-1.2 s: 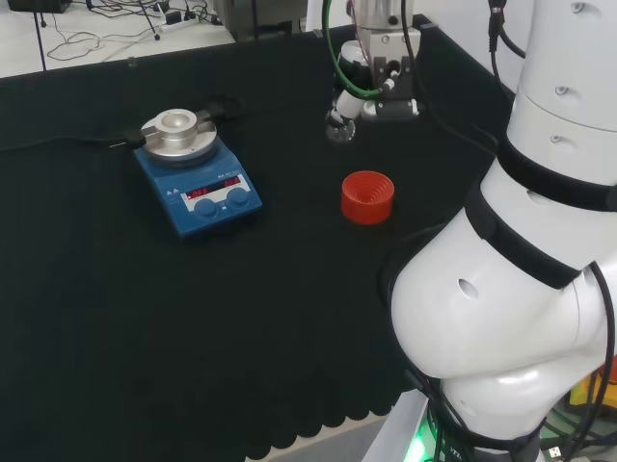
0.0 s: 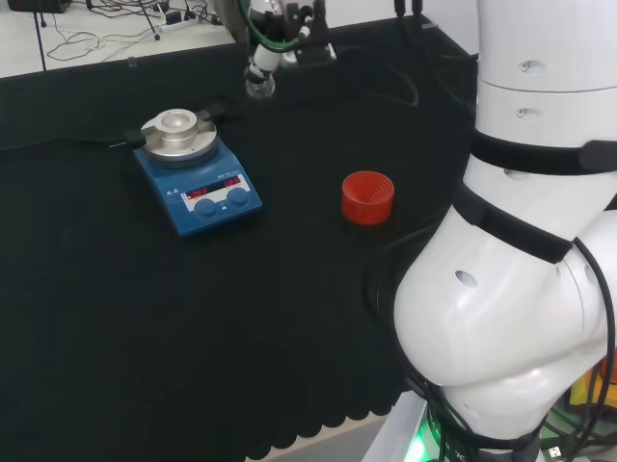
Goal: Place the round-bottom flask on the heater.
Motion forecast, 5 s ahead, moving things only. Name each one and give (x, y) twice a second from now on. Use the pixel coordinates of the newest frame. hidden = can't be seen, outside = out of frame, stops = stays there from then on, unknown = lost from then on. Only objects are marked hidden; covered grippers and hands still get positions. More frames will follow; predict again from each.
glass round-bottom flask with white neck: (262, 63) (236, 67) (215, 70) (203, 72) (191, 75) (181, 78) (175, 83) (169, 88) (170, 89) (172, 91) (176, 92)
robot's hand: (260, 71) (226, 78) (212, 78) (197, 82) (185, 83) (178, 85) (171, 95) (164, 98) (167, 99) (170, 99) (176, 100)

